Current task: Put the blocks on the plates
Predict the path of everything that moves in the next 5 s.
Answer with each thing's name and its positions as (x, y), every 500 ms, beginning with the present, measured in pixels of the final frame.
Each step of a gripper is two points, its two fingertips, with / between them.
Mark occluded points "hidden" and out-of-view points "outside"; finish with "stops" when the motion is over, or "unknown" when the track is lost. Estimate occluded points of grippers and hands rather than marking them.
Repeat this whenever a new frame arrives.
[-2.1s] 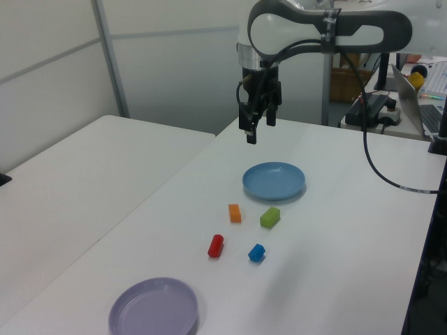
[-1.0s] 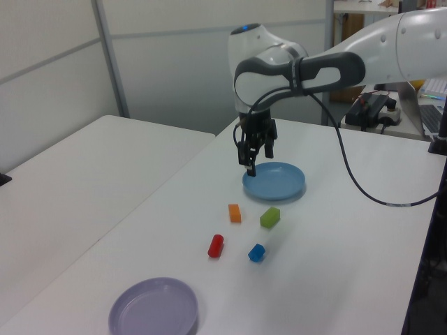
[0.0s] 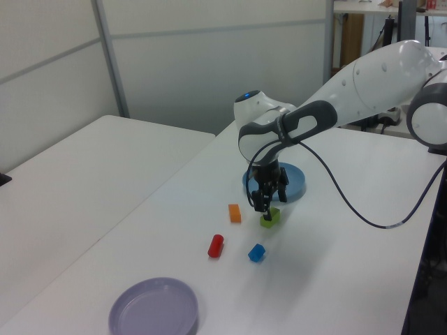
green rectangular block: (270, 218) (270, 218) (270, 200) (275, 166) (278, 177) (279, 185) stops
orange rectangular block: (235, 214) (235, 214) (235, 214) (235, 214) (235, 214) (235, 214) (235, 214) (235, 214) (233, 214) (231, 211) (244, 190)
gripper: (284, 202)/(270, 219) (279, 213)/(268, 227) (272, 199)/(262, 212) (284, 165)/(274, 175) (284, 174)/(275, 185) (286, 168)/(273, 184) (281, 164)/(260, 177) (261, 188)/(231, 195) (247, 211)/(218, 213) (235, 214)/(223, 215) (251, 185)/(241, 185)

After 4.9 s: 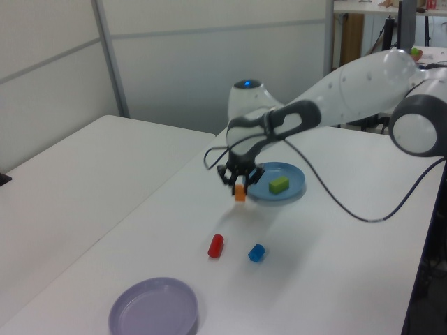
orange rectangular block: (240, 193) (273, 170) (269, 175) (269, 177) (269, 177) (269, 177) hidden hidden hidden hidden hidden
red cylinder block: (216, 246) (216, 246) (216, 246) (216, 246) (216, 246) (216, 246) (216, 246) (214, 244) (191, 247) (168, 269) (170, 302)
gripper: (245, 193)/(235, 193) (277, 170)/(267, 170) (276, 172)/(261, 171) (268, 171)/(240, 171) (247, 211)/(216, 215) (232, 247)/(202, 251) (226, 250)/(202, 252) (220, 250)/(208, 251) (194, 249)/(182, 251) (171, 272)/(160, 279) (177, 290)/(165, 303)

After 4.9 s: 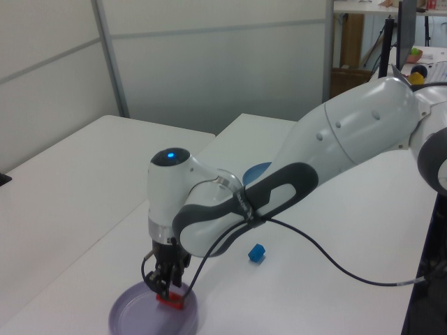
red cylinder block: (170, 301) (167, 307) (166, 309) (169, 305) (166, 309) (168, 306) (168, 307) (168, 307) (167, 309) (166, 310) (162, 315)
blue block: (256, 253) (256, 253) (256, 253) (256, 253) (256, 253) (256, 253) (250, 238) (220, 245) (178, 285) (170, 296) (175, 297)
gripper: (174, 286)/(164, 296) (177, 293)/(163, 311) (210, 243)/(193, 263) (250, 229)/(232, 252) (267, 236)/(251, 258) (266, 244)/(256, 259) (265, 241)/(259, 251) (228, 234)/(222, 244) (185, 289)/(178, 301) (176, 292)/(163, 311) (181, 263)/(159, 291)

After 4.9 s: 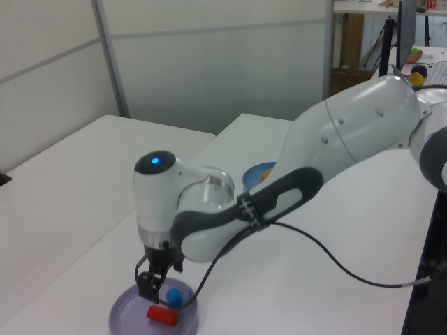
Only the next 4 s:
gripper: (176, 273)/(154, 302) (224, 202)/(200, 225) (273, 148)/(248, 166) (293, 133)/(271, 149) (289, 131)/(268, 147) (281, 119)/(259, 134) (283, 112)/(261, 128) (279, 113)/(257, 129) (281, 121)/(260, 138)

